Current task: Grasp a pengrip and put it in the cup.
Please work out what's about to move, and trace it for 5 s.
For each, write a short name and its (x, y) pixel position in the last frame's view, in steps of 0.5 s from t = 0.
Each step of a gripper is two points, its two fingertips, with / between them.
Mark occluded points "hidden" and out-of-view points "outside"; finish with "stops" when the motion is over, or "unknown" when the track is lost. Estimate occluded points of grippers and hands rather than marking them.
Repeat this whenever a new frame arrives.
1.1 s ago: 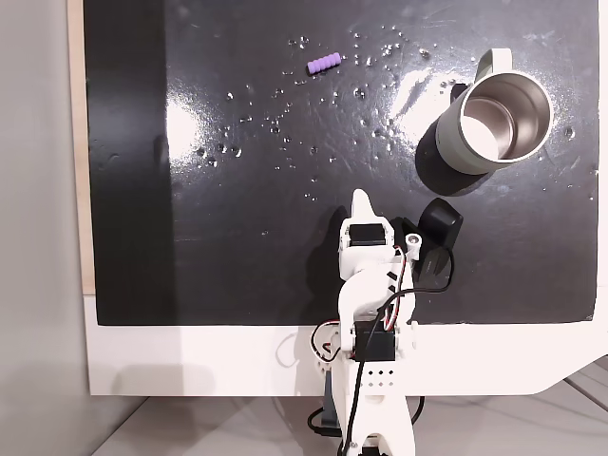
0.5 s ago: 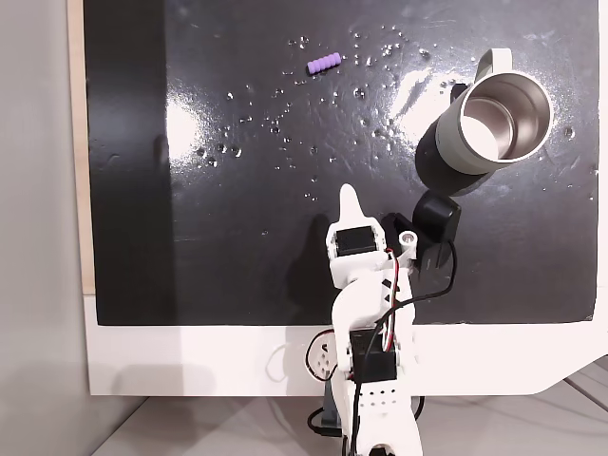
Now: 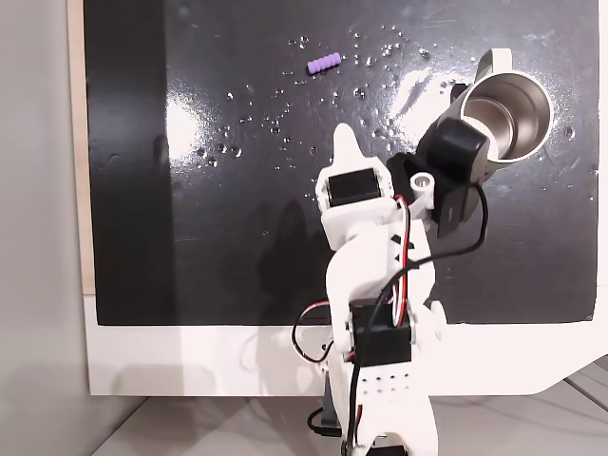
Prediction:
purple pen grip: (324, 64) hidden hidden hidden hidden hidden hidden hidden (539, 72) (541, 98) (533, 117)
gripper: (340, 127)/(340, 127) (330, 71)/(330, 71) (325, 67)/(325, 66) (323, 58)/(314, 17) (326, 78)/(320, 43) (328, 81)/(328, 77) (326, 76)/(326, 76) (393, 48)/(393, 47) (564, 86)/(564, 86) (542, 102)/(542, 102) (523, 120)/(524, 104)

